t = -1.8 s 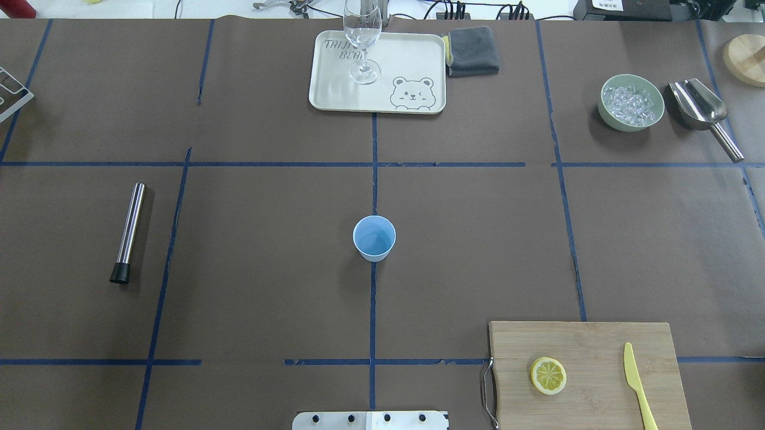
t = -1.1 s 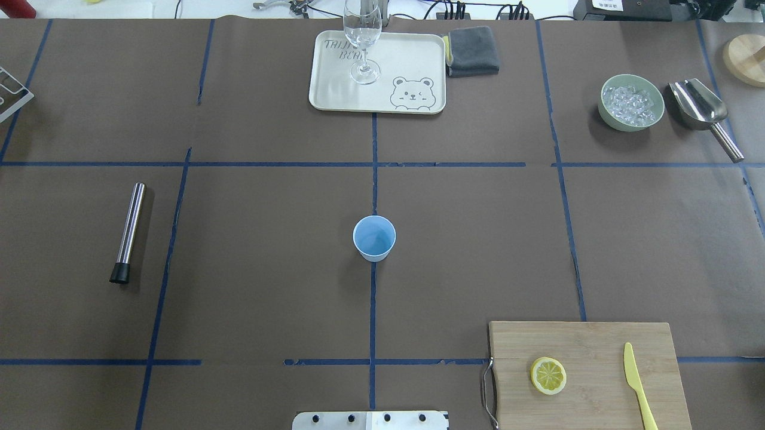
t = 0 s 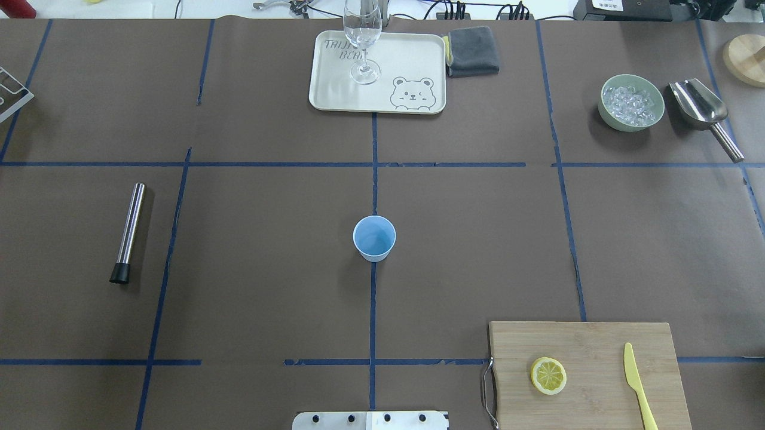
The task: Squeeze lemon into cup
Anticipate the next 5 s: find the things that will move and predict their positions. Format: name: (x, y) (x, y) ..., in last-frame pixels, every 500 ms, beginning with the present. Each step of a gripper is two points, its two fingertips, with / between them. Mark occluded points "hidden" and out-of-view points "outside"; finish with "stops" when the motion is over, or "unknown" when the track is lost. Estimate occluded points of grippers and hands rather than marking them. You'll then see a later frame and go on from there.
lemon slice: (549, 376) (549, 376) (549, 376) (549, 376) (549, 376) (549, 376) (549, 376) (546, 376) (542, 374) (538, 370) (525, 360)
lemon slice: (547, 375) (547, 375) (547, 375) (547, 375) (547, 375) (547, 375) (547, 375) (545, 375) (542, 373) (538, 369) (525, 362)
robot's right gripper: outside (706, 183)/(755, 172) (603, 236)/(653, 227) (529, 306)/(579, 300) (514, 352)/(564, 347) (519, 368)/(568, 363) (523, 376)/(571, 370) (524, 376)/(570, 370) (524, 373)/(556, 370) (517, 369)/(550, 366) (512, 357)/(542, 356)

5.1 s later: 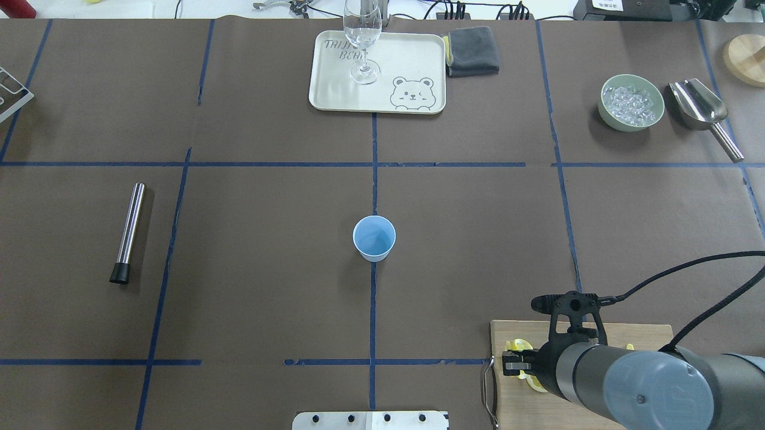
lemon slice: (521, 358) hidden hidden hidden hidden hidden (373, 242) stops
lemon slice: (521, 361) (480, 350) (475, 349) hidden hidden hidden hidden hidden (475, 349) stops
robot's right gripper: (509, 356)/(533, 355) (477, 339)/(479, 339) (429, 293)/(431, 294) (387, 249)/(390, 250) (370, 235)/(372, 235) (372, 223)/(374, 223) (355, 221)/(390, 222) (349, 222)/(400, 222) (422, 188)/(474, 182) (565, 130)/(615, 116) (730, 153)/outside

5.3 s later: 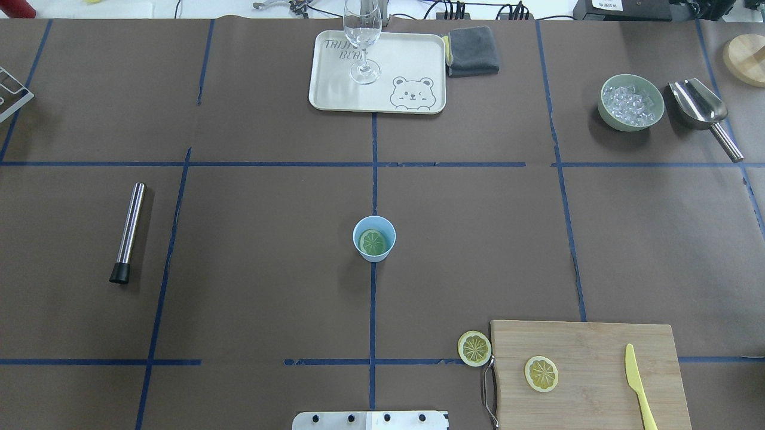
steel muddler with black tip: (129, 234) (129, 234) (129, 234) (129, 234) (129, 234) (129, 234) (129, 234) (129, 234) (130, 234) (152, 215) (205, 176)
robot's left gripper: outside outside outside (9, 100)/(41, 122) (74, 157)/(110, 168) (100, 191)/(136, 195) (109, 195)/(140, 198) (127, 197)/(156, 200) (138, 203)/(157, 206) (145, 199)/(157, 202) (217, 140)/(228, 144)

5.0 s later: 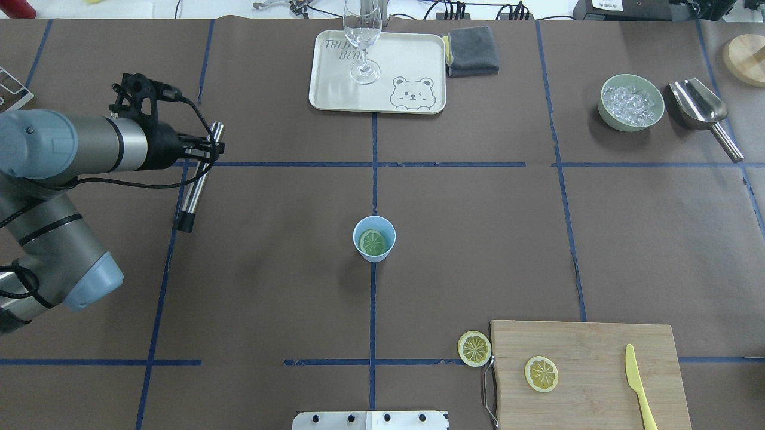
steel muddler with black tip: (201, 177) (273, 165) (345, 173) (372, 175) (382, 193) (380, 199) (389, 186) (386, 164) (311, 171) (211, 190) (148, 211)
robot's left gripper: (212, 144)/(224, 147) (292, 130)/(303, 135) (359, 129)/(371, 137) (382, 144)/(394, 152) (390, 156)/(403, 164) (388, 166)/(400, 173) (401, 147)/(414, 156) (402, 123)/(416, 132) (334, 124)/(347, 133) (227, 152)/(240, 160) (156, 178)/(169, 184)

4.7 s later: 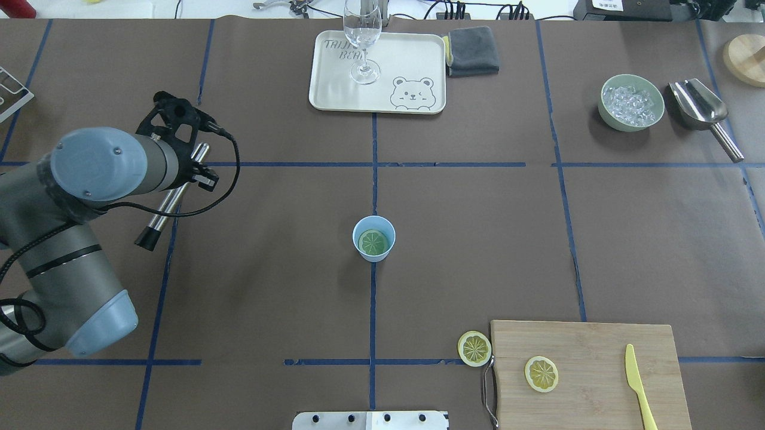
steel muddler with black tip: (173, 197) (133, 219) (124, 229) (110, 231) (103, 231) stops
robot's left gripper: (191, 162)/(205, 169) (143, 187)/(157, 192) (131, 197)/(145, 201) (119, 192)/(149, 200) (57, 124)/(102, 149) outside outside outside outside outside outside

